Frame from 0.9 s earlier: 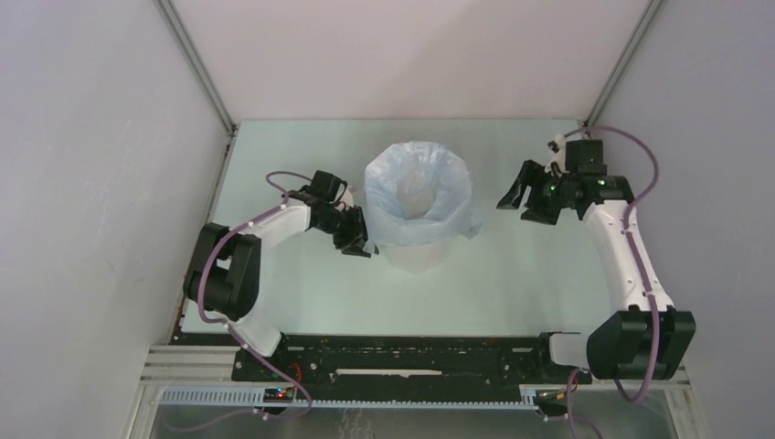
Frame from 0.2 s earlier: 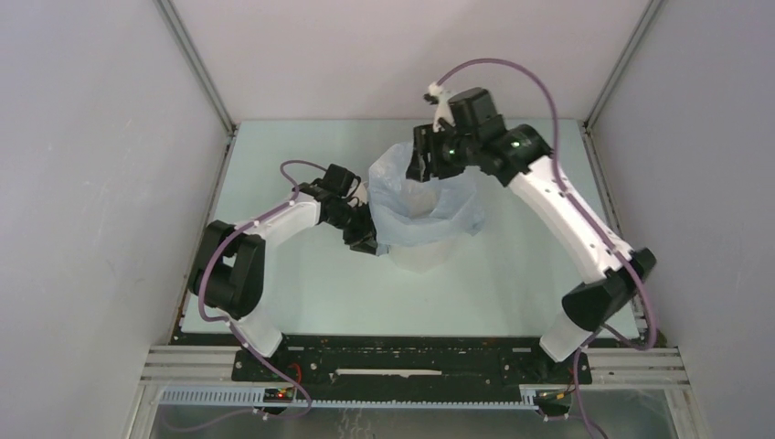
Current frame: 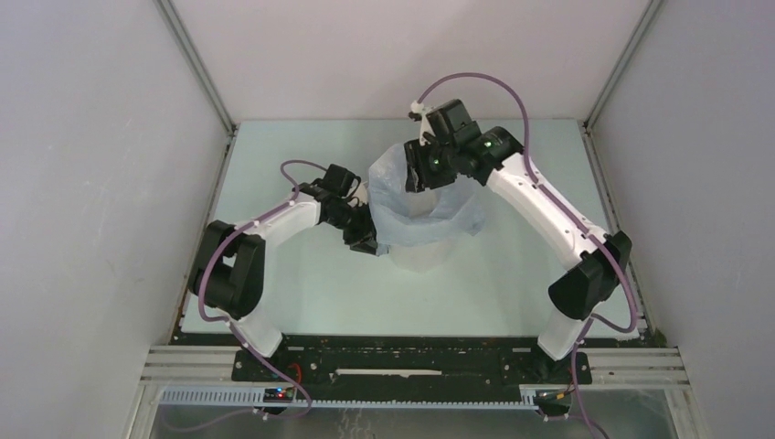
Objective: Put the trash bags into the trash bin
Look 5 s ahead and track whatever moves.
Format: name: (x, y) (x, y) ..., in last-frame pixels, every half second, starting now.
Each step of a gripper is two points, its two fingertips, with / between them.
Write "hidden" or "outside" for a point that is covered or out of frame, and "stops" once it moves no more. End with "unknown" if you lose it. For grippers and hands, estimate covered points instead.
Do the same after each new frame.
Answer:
robot's left gripper: (380, 254)/(387, 251) (381, 254)/(388, 251) (381, 256)/(388, 254) (387, 256)/(395, 253) (387, 252)/(396, 248) (385, 254)/(395, 250) (382, 255)/(393, 251) (381, 257)/(392, 254) (379, 258)/(392, 254) (359, 242)/(386, 238) (341, 250)/(368, 246)
robot's right gripper: (410, 187)/(425, 183) (424, 192)/(444, 184) (412, 195)/(424, 192) (406, 196)/(427, 190) (406, 212)/(427, 205) (403, 223)/(424, 216) (404, 208)/(428, 201) (414, 222)/(432, 216) (406, 221)/(427, 215) (416, 188)/(444, 181) (414, 188)/(442, 179)

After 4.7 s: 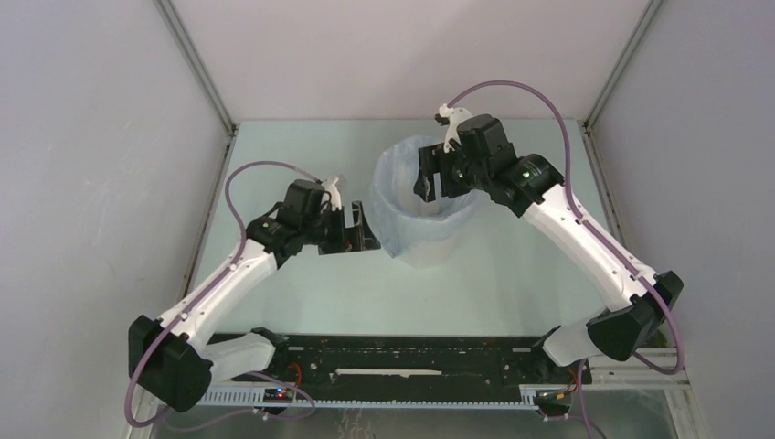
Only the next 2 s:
robot's left gripper: (352, 248)/(379, 245) (332, 231)/(358, 228) (313, 206)/(338, 199) (226, 133)/(253, 130) unknown
robot's right gripper: (417, 188)/(445, 180) (437, 189)/(466, 176) (469, 269)/(499, 255) (538, 191)/(575, 189) unknown

